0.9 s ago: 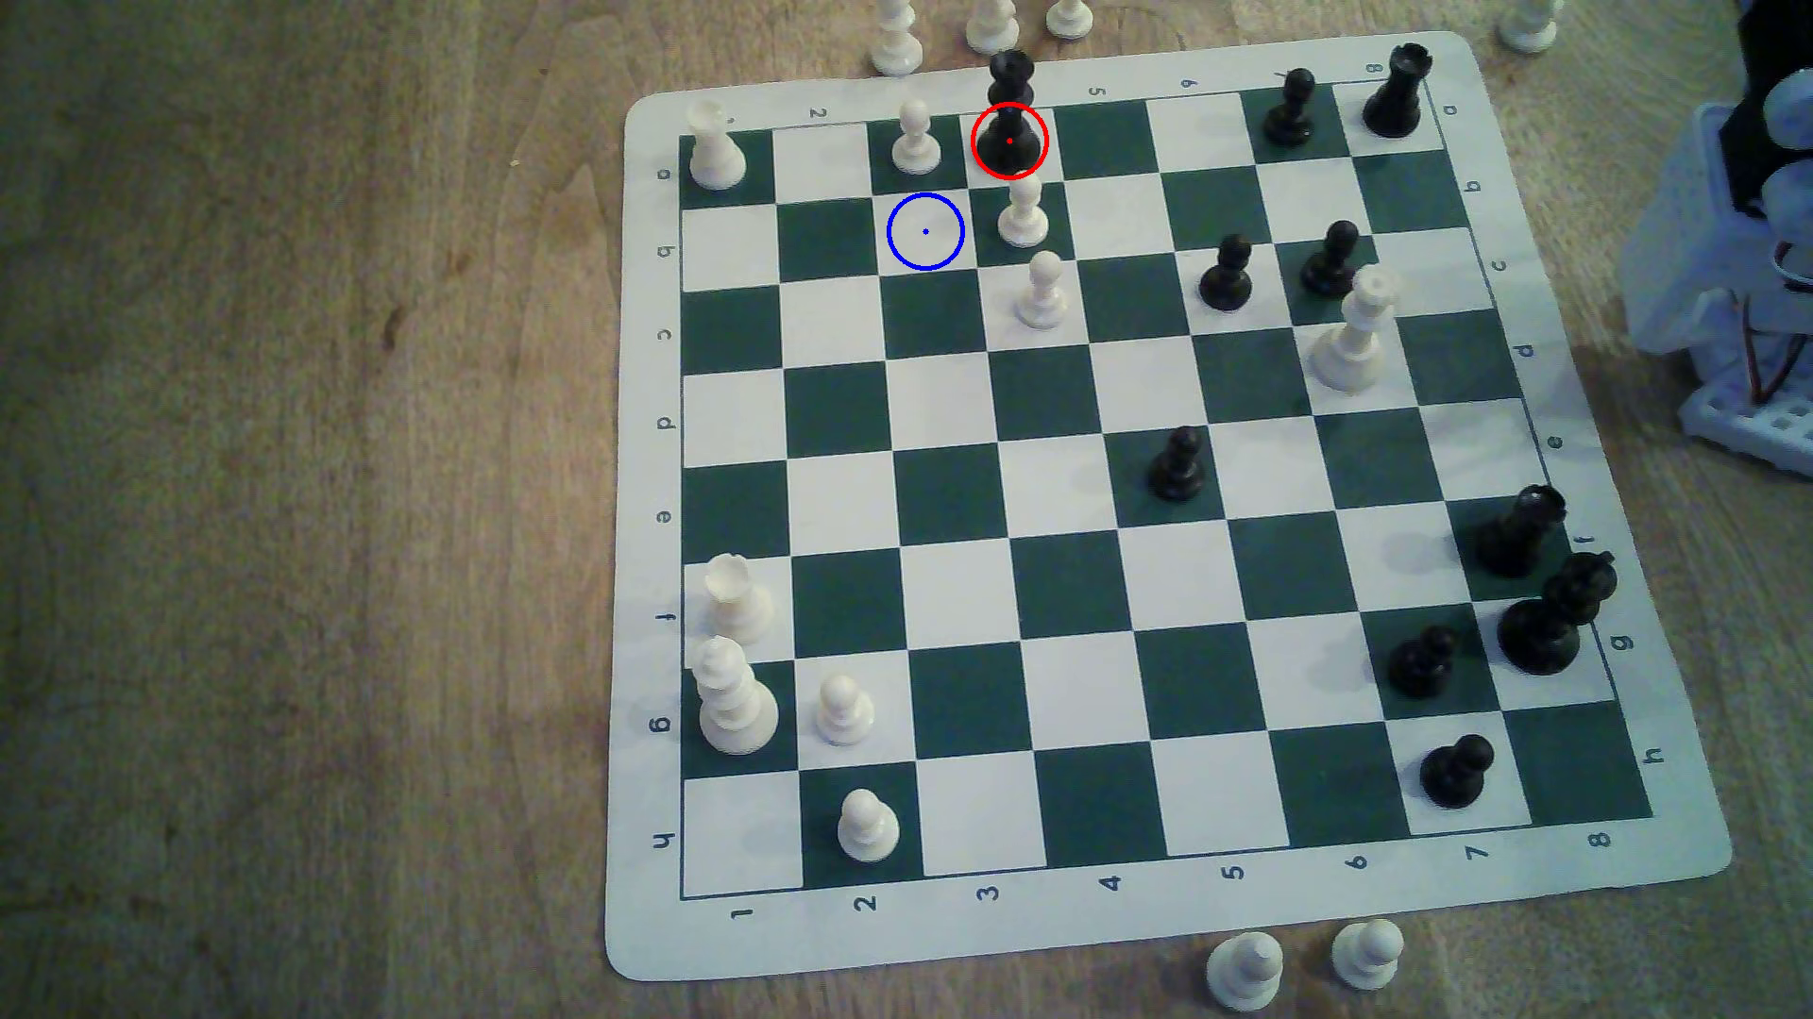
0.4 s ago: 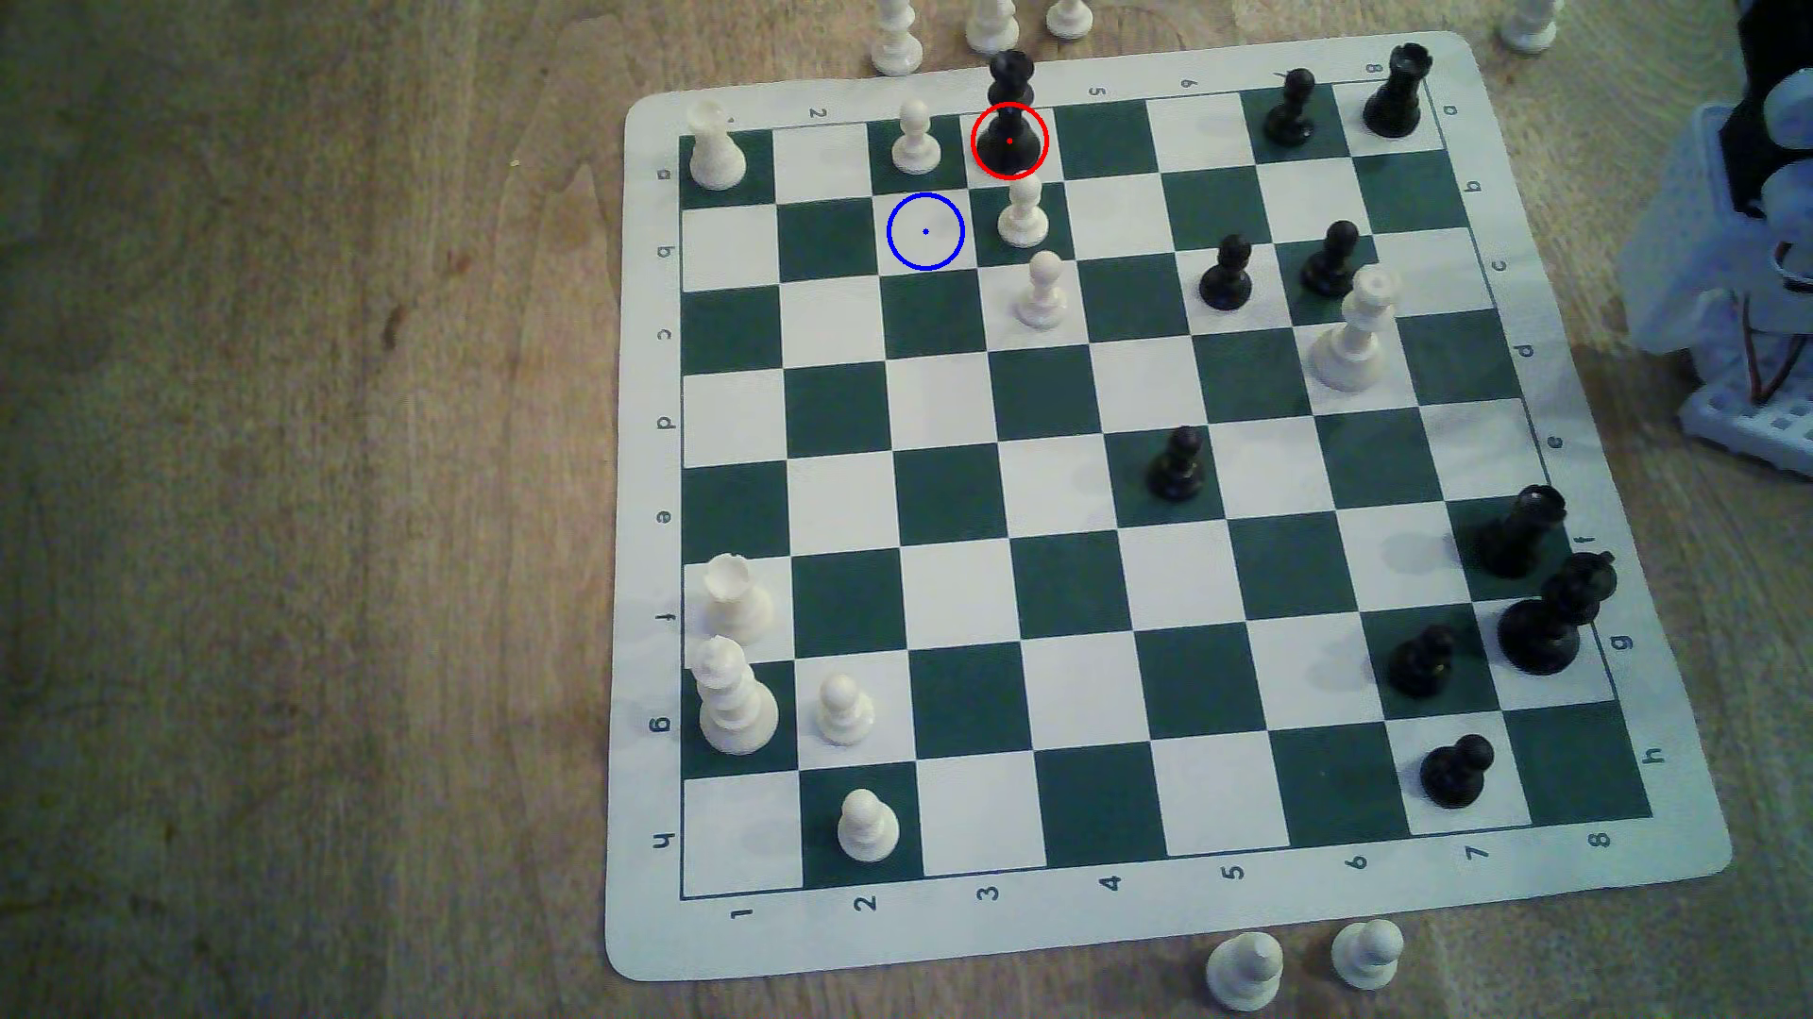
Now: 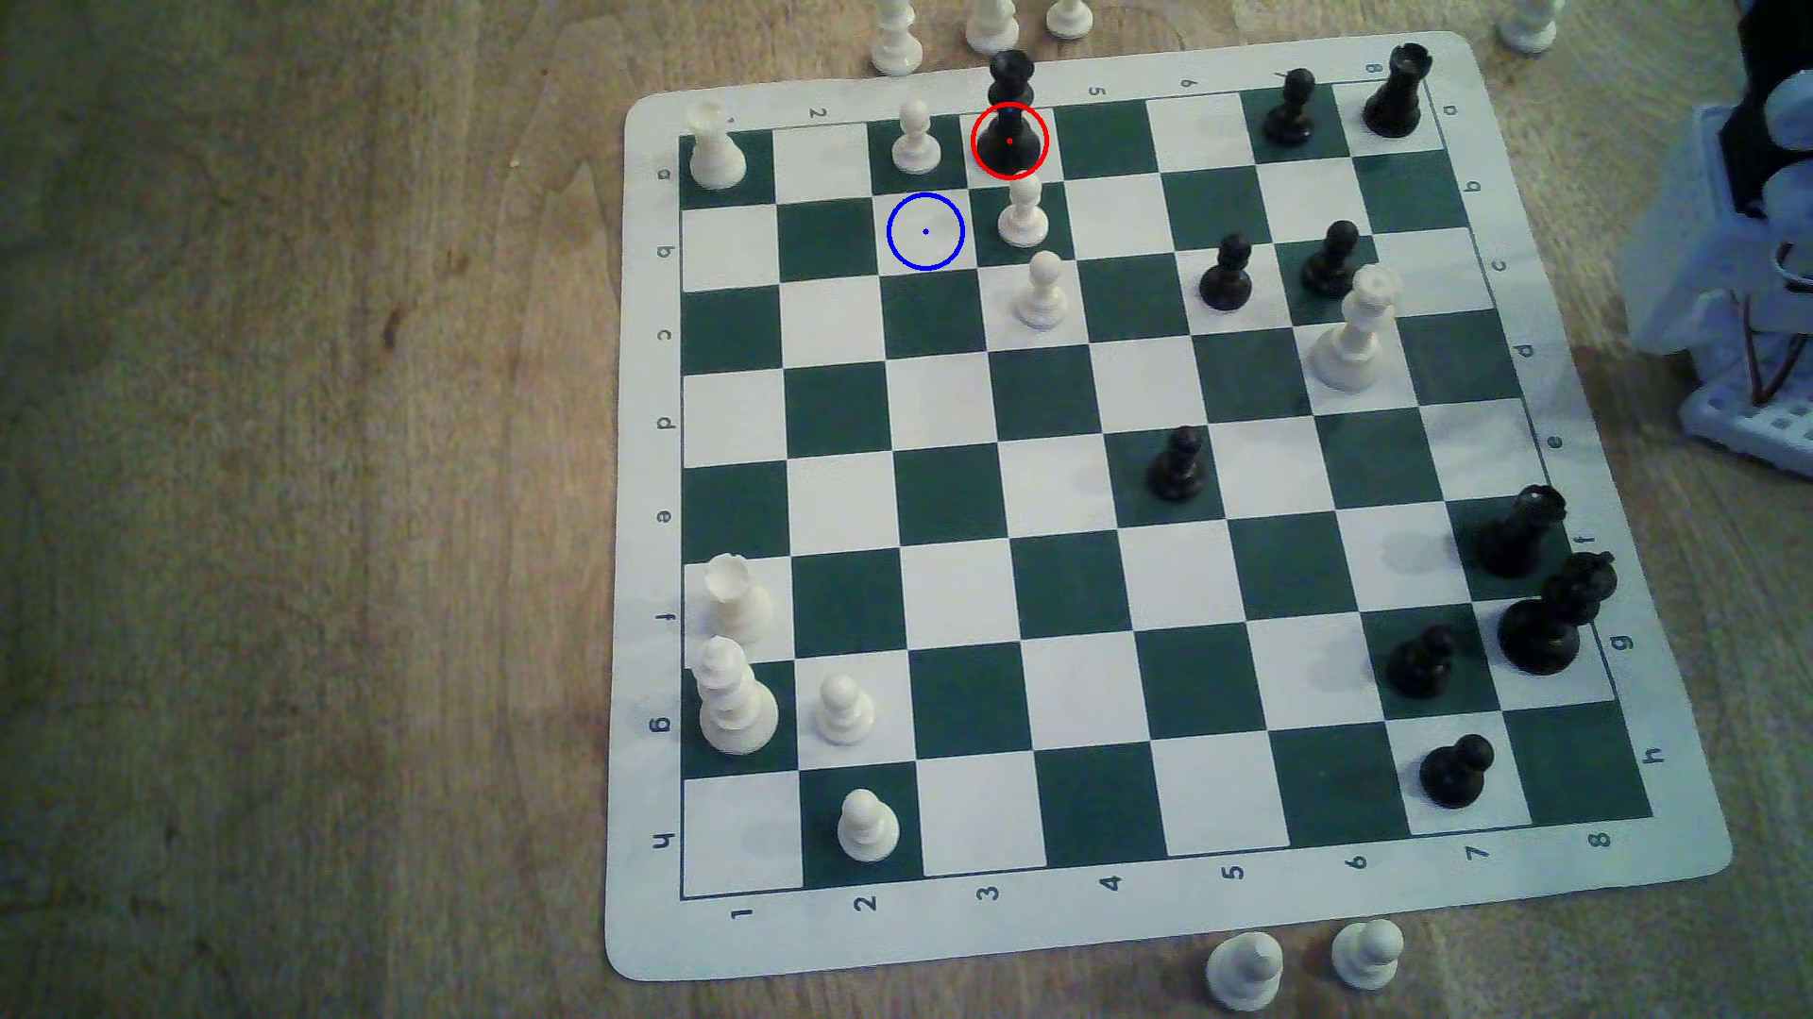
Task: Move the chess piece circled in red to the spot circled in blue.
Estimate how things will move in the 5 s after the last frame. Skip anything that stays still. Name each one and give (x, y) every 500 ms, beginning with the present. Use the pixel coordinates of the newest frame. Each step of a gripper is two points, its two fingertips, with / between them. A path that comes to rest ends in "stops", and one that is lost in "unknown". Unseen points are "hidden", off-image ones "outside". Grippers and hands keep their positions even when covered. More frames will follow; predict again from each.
black chess queen: (1009, 116) (1009, 116) (1009, 116) (1009, 116) (1009, 116) (1009, 116) (1009, 116) (1009, 116) (1007, 111) (989, 82) (969, 85)
gripper: outside outside outside (1293, 62)/(1294, 55) (1167, 105)/(1174, 49) (1061, 106)/(1074, 59) (1020, 98)/(1036, 58) (988, 91)/(1005, 50) (990, 99)/(1001, 76) (973, 84)/(979, 72) (975, 92)/(981, 78)

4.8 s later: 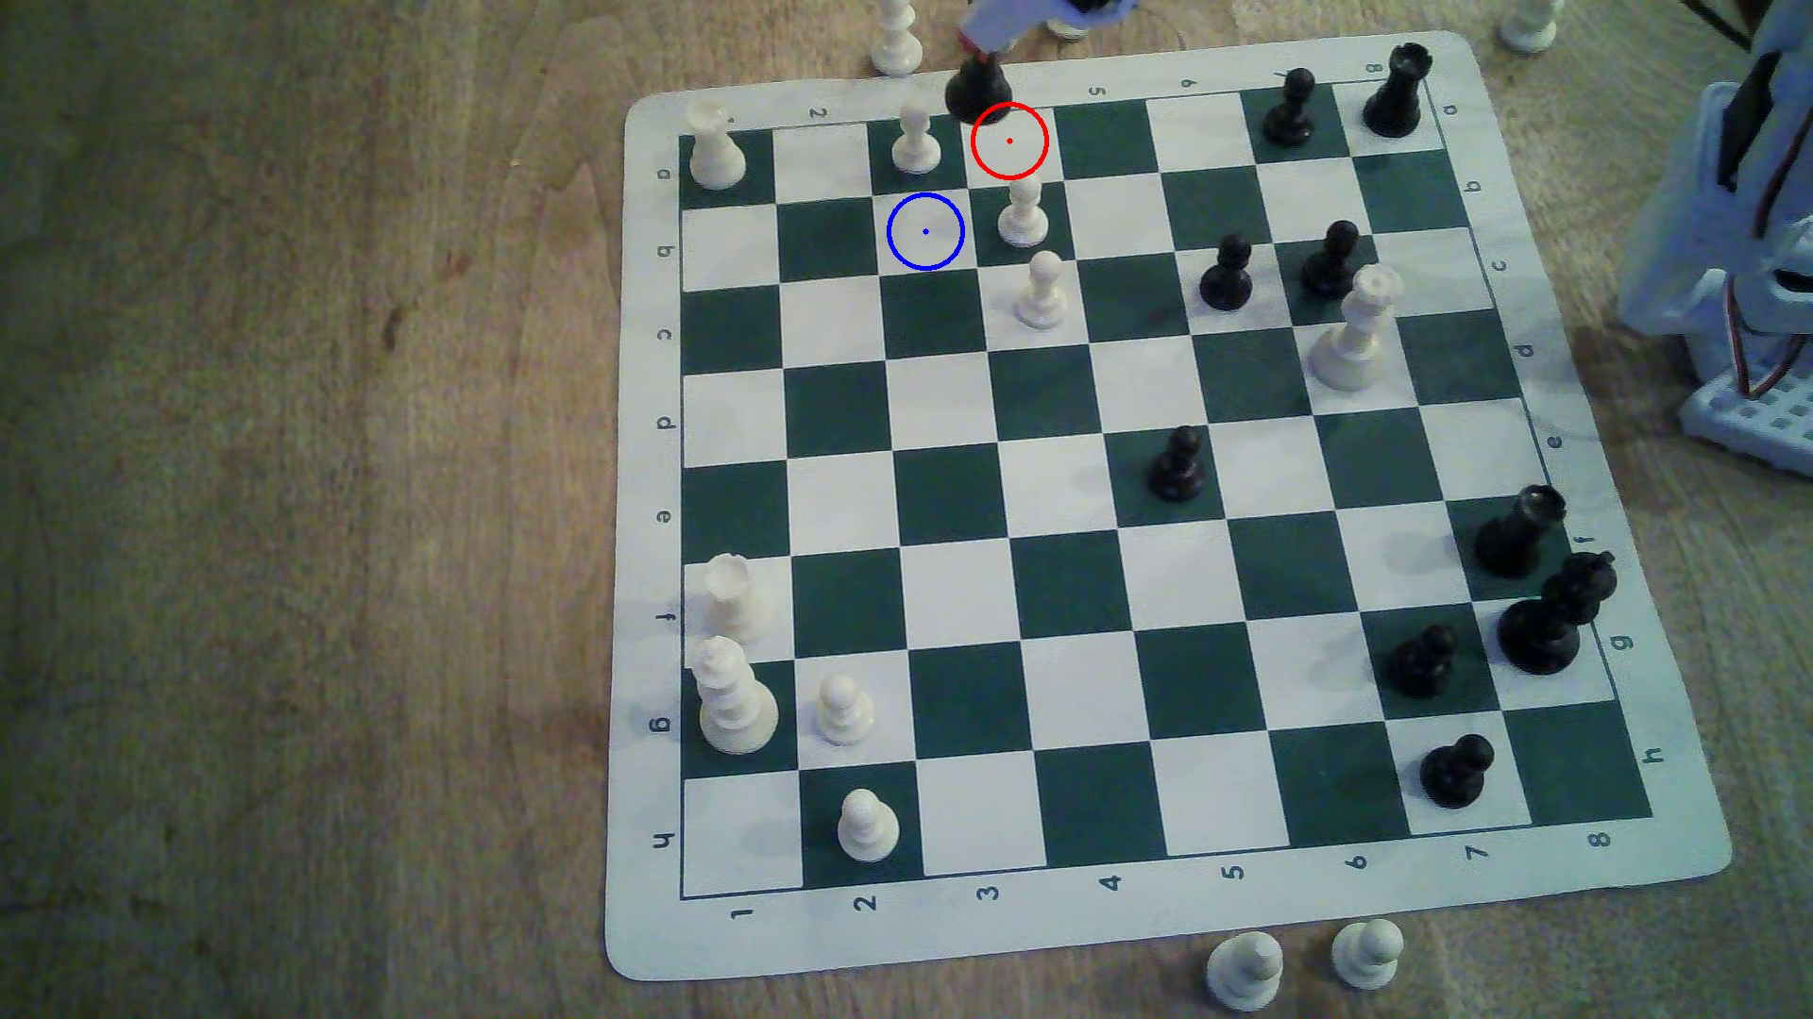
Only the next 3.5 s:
black chess queen: (977, 65) (957, 115) (937, 164) (922, 202) stops
gripper: (959, 66)/(965, 53) (954, 145)/(959, 131) (911, 198)/(916, 184) (893, 210)/(898, 196) (905, 194)/(909, 180) (900, 200)/(912, 164) (942, 170)/(966, 97) (1182, 183)/(1183, 131)

